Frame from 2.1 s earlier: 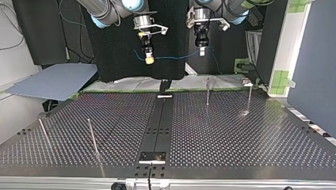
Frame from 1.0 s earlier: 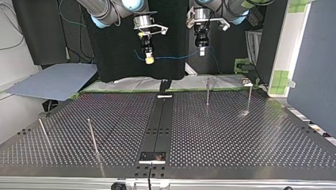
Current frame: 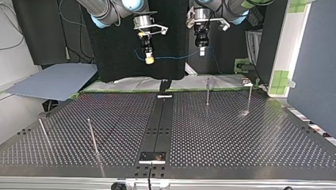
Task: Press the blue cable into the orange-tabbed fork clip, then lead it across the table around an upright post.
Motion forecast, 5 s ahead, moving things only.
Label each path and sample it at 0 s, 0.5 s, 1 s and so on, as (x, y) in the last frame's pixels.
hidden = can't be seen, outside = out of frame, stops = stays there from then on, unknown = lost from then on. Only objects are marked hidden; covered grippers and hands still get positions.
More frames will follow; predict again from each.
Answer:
robot's right gripper: (150, 60) (150, 60) (150, 60) (150, 60) (150, 60) (150, 60) (150, 60) (150, 60) (153, 56) (154, 50) (153, 56)

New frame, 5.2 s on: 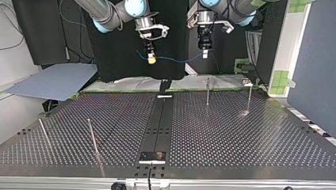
blue cable: (185, 61) (188, 65) (192, 69) (194, 71) (195, 73) (193, 75) (192, 79) (191, 80) stops
robot's left gripper: (205, 57) (211, 65) (216, 69) (223, 69) (228, 74) (220, 73) (218, 77) (217, 79) (218, 81) stops
robot's right gripper: (153, 59) (153, 68) (157, 71) (159, 78) (160, 75) (159, 77) (160, 78) (159, 78) (159, 79) (156, 81) (155, 82)

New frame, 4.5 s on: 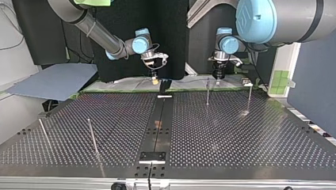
blue cable: (190, 81) (189, 80) (190, 81) (189, 86) (189, 87) stops
robot's left gripper: (218, 84) (217, 84) (221, 86) (221, 91) (221, 91) (224, 91) (221, 87) (218, 83) (219, 81) (215, 74) (207, 76)
robot's right gripper: (156, 81) (155, 82) (154, 85) (152, 89) stops

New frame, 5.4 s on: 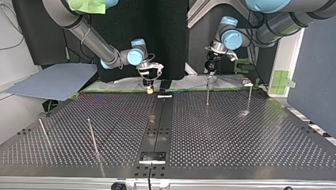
robot's left gripper: (208, 75) (212, 76) (211, 75) (211, 75) (209, 75) (202, 75) (193, 78) (197, 83) (198, 86) (197, 91) (198, 88)

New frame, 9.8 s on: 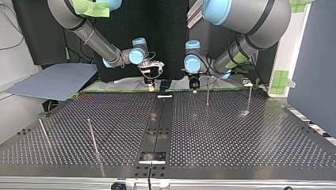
blue cable: (189, 91) (187, 91) (183, 94) (178, 98) (174, 101) (172, 105) (171, 108) (171, 113) (167, 118) (165, 122) (161, 128)
robot's left gripper: (195, 93) (193, 93) (186, 96) (181, 102) (177, 102) (176, 105) (175, 107) (176, 110) (173, 116) (170, 121) (165, 126)
robot's right gripper: (152, 87) (152, 89) (150, 93) (148, 99) (145, 107) (141, 112) (139, 117) (136, 121) (130, 126) (127, 130) (124, 133)

